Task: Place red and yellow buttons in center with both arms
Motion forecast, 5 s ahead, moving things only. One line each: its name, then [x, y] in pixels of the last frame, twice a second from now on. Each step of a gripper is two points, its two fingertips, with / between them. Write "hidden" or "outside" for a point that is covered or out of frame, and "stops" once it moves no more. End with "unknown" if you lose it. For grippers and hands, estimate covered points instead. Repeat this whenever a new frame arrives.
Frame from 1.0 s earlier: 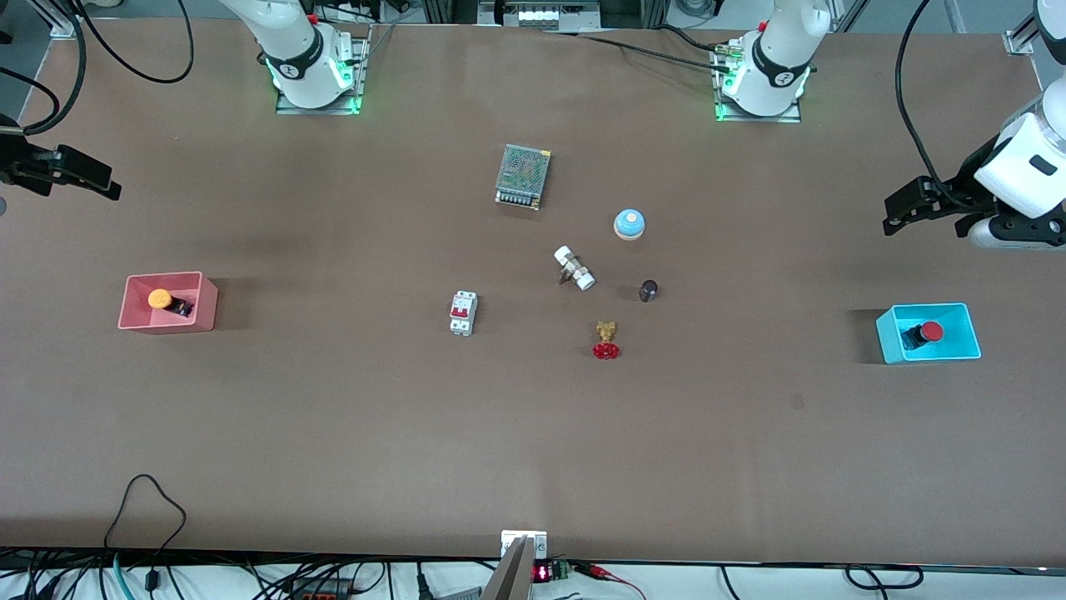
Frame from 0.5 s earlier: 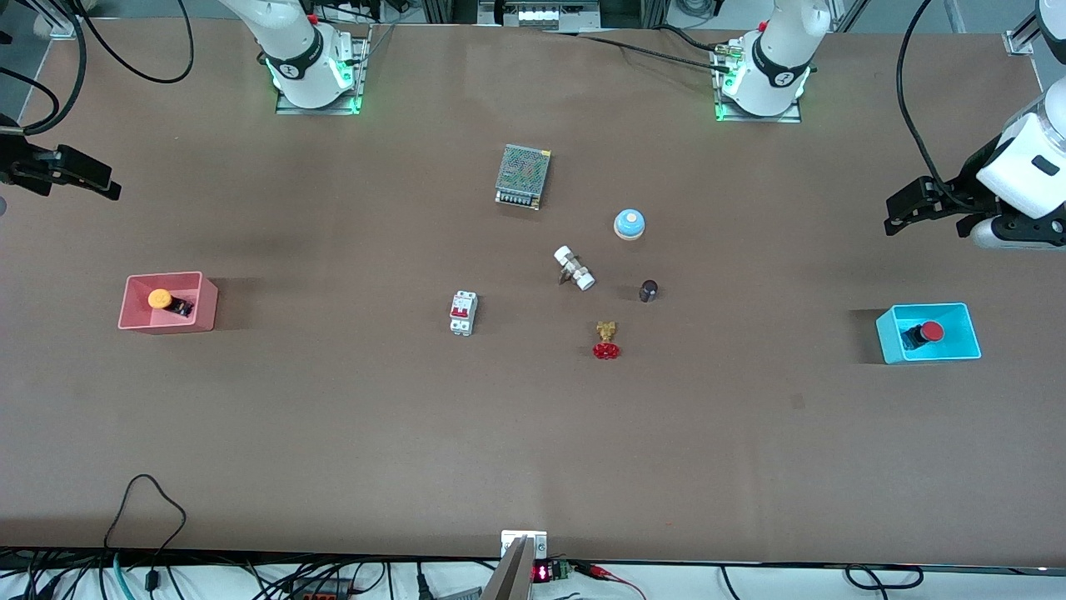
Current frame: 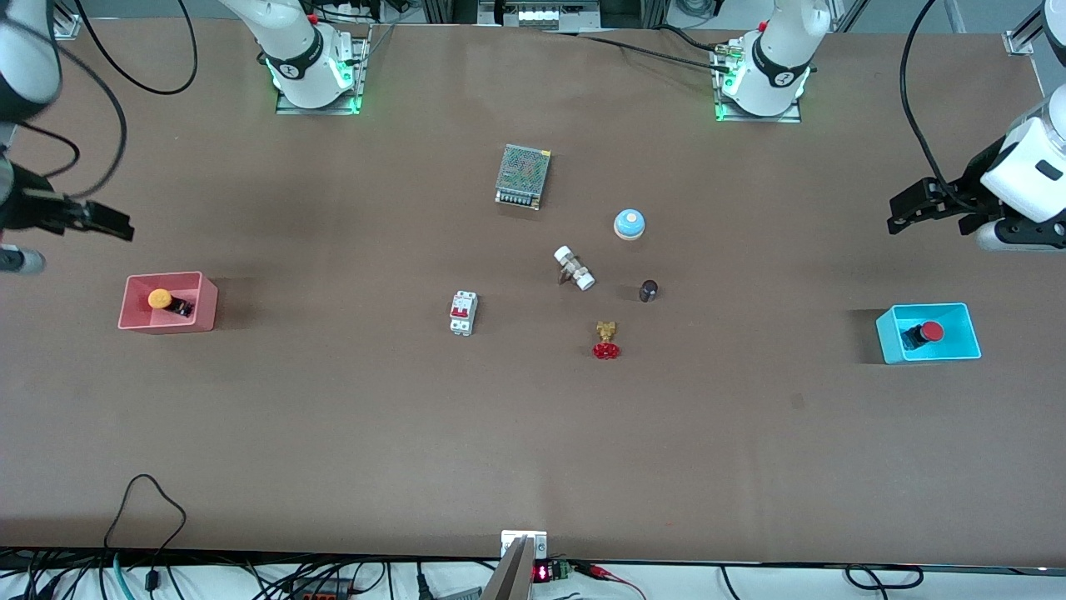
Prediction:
yellow push button: [168, 302] [168, 302] [168, 302] [168, 302] [168, 302] [168, 302] [168, 302] [168, 302] [155, 299] [156, 296] [290, 312]
red push button: [924, 333] [924, 333] [924, 333] [924, 333] [924, 333] [924, 333] [924, 333] [924, 333] [925, 333] [936, 326] [967, 303]
robot's left gripper: [892, 229]/[957, 230] [885, 233]/[945, 232] [943, 283]/[1007, 280] [934, 331]/[988, 327] [925, 342]/[974, 339] [919, 341]/[965, 338] [911, 338]/[951, 335] [910, 342]/[940, 339] [911, 339]/[928, 338] [919, 333]/[936, 332] [950, 308]/[970, 306]
robot's right gripper: [66, 230]/[128, 236] [91, 278]/[146, 283] [132, 303]/[180, 305] [135, 305]/[181, 305] [138, 302]/[184, 302] [143, 300]/[187, 299] [155, 300]/[182, 300] [160, 301]/[179, 300] [148, 299]/[167, 297] [119, 293]/[141, 289] [276, 313]/[296, 309]

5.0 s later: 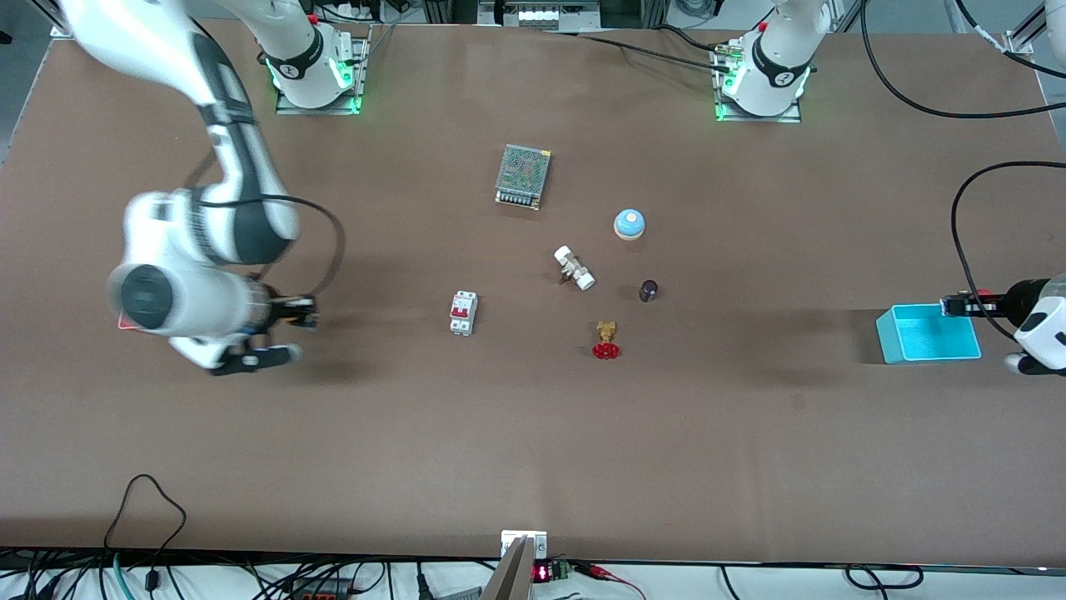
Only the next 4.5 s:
yellow push button: [300, 313] [354, 321] [366, 326] stops
red push button: [969, 302] [854, 315] [752, 329] [703, 327] stops
robot's left gripper: [948, 307]/[967, 306] [838, 319]/[858, 320] [740, 332]/[758, 332] [691, 330]/[707, 329] [687, 331]/[712, 329] [682, 332]/[725, 329] [718, 322]/[769, 318] [791, 269]/[855, 269] [834, 246]/[902, 253] [854, 227]/[924, 232]
robot's right gripper: [285, 313]/[305, 310] [346, 320]/[365, 318] [357, 324]/[375, 325] [345, 330]/[386, 332] [288, 319]/[339, 322] [189, 257]/[244, 263] [138, 239]/[198, 242] [45, 216]/[108, 221] [64, 209]/[126, 214] [60, 187]/[123, 190]

